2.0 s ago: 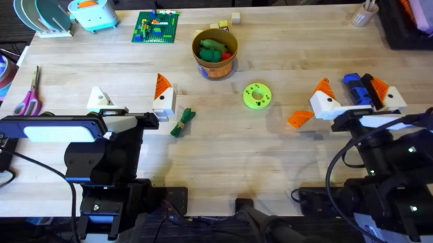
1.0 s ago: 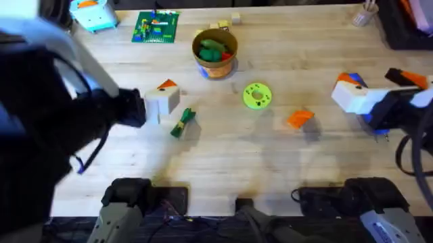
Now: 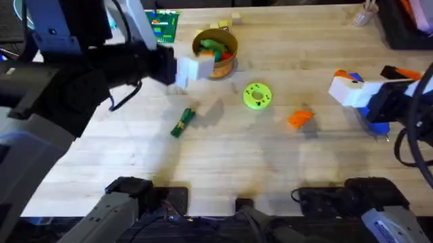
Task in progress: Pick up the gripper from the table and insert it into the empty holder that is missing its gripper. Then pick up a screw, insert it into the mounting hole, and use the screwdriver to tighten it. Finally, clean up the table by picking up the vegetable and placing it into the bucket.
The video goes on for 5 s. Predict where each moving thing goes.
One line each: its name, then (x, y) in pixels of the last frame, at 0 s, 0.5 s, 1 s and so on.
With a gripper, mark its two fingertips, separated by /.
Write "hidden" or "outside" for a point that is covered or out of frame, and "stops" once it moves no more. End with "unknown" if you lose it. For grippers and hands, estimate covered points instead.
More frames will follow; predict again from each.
left gripper: (139, 47)/(210, 53) (150, 29)/(224, 36) (203, 40)/(262, 75) (202, 75)/(254, 116) (195, 92)/(246, 132) (196, 95)/(246, 137) stops
right gripper: (338, 71)/(384, 69) (338, 71)/(384, 69) (338, 71)/(384, 69) (338, 71)/(384, 69) (338, 71)/(384, 69) (338, 71)/(384, 69) (338, 71)/(384, 69) (328, 82)/(371, 76) (302, 110)/(339, 96) (291, 122)/(320, 105) (288, 116)/(309, 103)

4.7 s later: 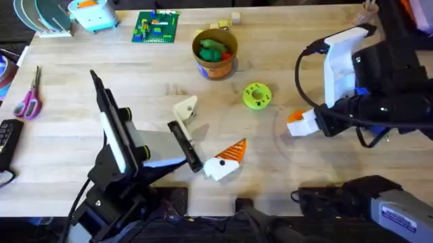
orange gripper finger piece: (300, 119) (293, 110) (285, 100) (277, 91) (243, 100) (225, 104) (214, 109) (210, 108) (205, 108) (198, 108) (197, 107)
left gripper: (196, 96)/(246, 138) (196, 96)/(246, 138) (196, 96)/(246, 138) (196, 96)/(246, 138) (196, 96)/(246, 137) (196, 97)/(246, 135) (196, 98)/(245, 135) (195, 97)/(245, 134) (194, 97)/(244, 132) (191, 96)/(242, 127) (190, 96)/(241, 126)
right gripper: (291, 122)/(317, 107) (286, 111)/(304, 100) (281, 101)/(291, 94) (276, 90)/(279, 87) (245, 97)/(247, 96) (228, 99)/(232, 105) (217, 102)/(221, 110) (211, 102)/(215, 110) (204, 102)/(208, 110) (193, 102)/(198, 111) (191, 100)/(197, 111)

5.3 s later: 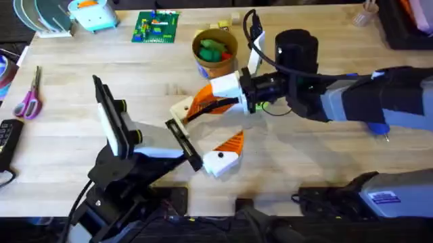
left gripper: (192, 97)/(243, 130) (217, 102)/(243, 130) stops
right gripper: (193, 100)/(200, 111) (201, 93)/(208, 108) (234, 57)/(240, 69) (254, 83)/(261, 80) (253, 101)/(267, 90) (252, 108)/(267, 97) (253, 105)/(261, 99) (252, 103)/(260, 98) (249, 104)/(258, 97) (245, 105)/(255, 97) (242, 105)/(252, 96)

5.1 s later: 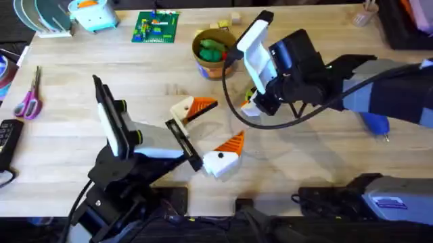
small black screw: hidden hidden hidden hidden (239, 69) (194, 87) hidden hidden hidden hidden (186, 107)
right gripper: (241, 105)/(252, 95) (242, 101)/(249, 95) (244, 98)/(247, 95) (244, 87)/(246, 84) (238, 65)/(240, 62) (191, 82)/(194, 80) (188, 92)/(190, 90) (185, 103)/(187, 100) (183, 110)/(187, 103) (200, 105)/(213, 86) (236, 94)/(254, 69)

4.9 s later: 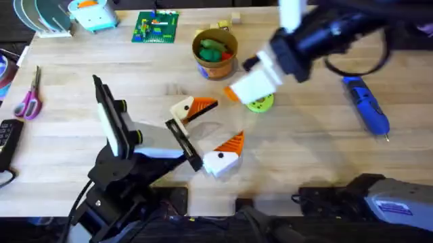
orange gripper finger piece: (200, 108) (200, 108) (204, 113) (213, 122) stops
small black screw: (186, 107) (186, 107) (189, 113) (197, 122) stops
blue electric screwdriver: (367, 105) (367, 105) (367, 105) (367, 105) (367, 105) (367, 105) (367, 105) (367, 105) (367, 105) (369, 101) (384, 79)
left gripper: (217, 102)/(243, 130) (217, 102)/(243, 130) (221, 107)/(237, 124) (228, 114)/(229, 115) stops
right gripper: (225, 91)/(244, 65) (278, 104)/(294, 82) (283, 126)/(295, 94) (282, 123)/(295, 91) (319, 83)/(353, 62) (345, 88)/(373, 74) (343, 98)/(369, 84) (341, 97)/(366, 83) (342, 93)/(363, 84) (348, 86)/(365, 80) (372, 59)/(391, 57)

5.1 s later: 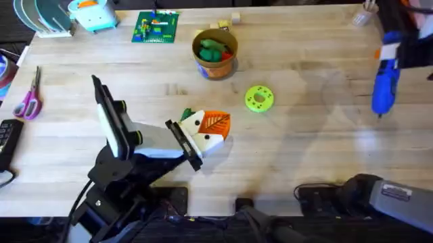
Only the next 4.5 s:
blue electric screwdriver: (387, 74) (380, 1) (267, 11) (231, 34) (202, 53) (200, 54) (201, 49) (215, 35) (247, 26) hidden
right gripper: (377, 54)/(396, 53) (380, 0)/(399, 0) (262, 0)/(280, 0) (222, 19)/(237, 8) (190, 36)/(202, 15) (187, 38)/(200, 17) (190, 30)/(204, 12) (206, 16)/(220, 0) (249, 28)/(262, 16) (272, 60)/(285, 50)

